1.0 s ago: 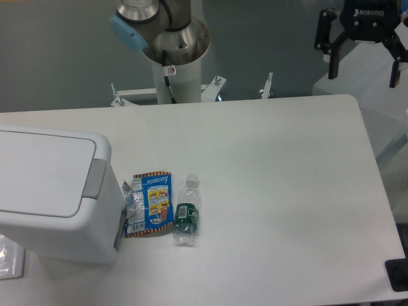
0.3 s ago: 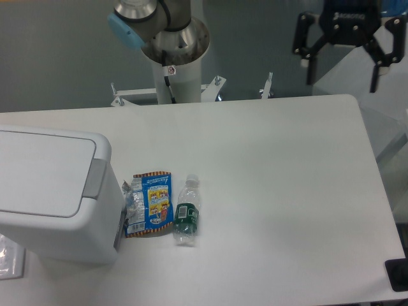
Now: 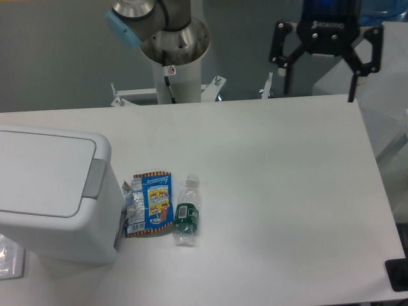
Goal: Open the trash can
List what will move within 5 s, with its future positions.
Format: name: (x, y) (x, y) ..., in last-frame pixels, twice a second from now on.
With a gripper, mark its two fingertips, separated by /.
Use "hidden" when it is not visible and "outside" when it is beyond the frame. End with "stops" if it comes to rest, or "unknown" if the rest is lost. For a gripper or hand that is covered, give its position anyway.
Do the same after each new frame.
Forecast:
gripper: (347, 100)/(288, 93) (289, 122)/(230, 113) (192, 153)/(139, 139) (176, 161)/(122, 155) (160, 176)/(108, 169) (156, 177)/(105, 171) (156, 181)/(106, 176) (150, 190)/(100, 183) (151, 194)/(101, 187) stops

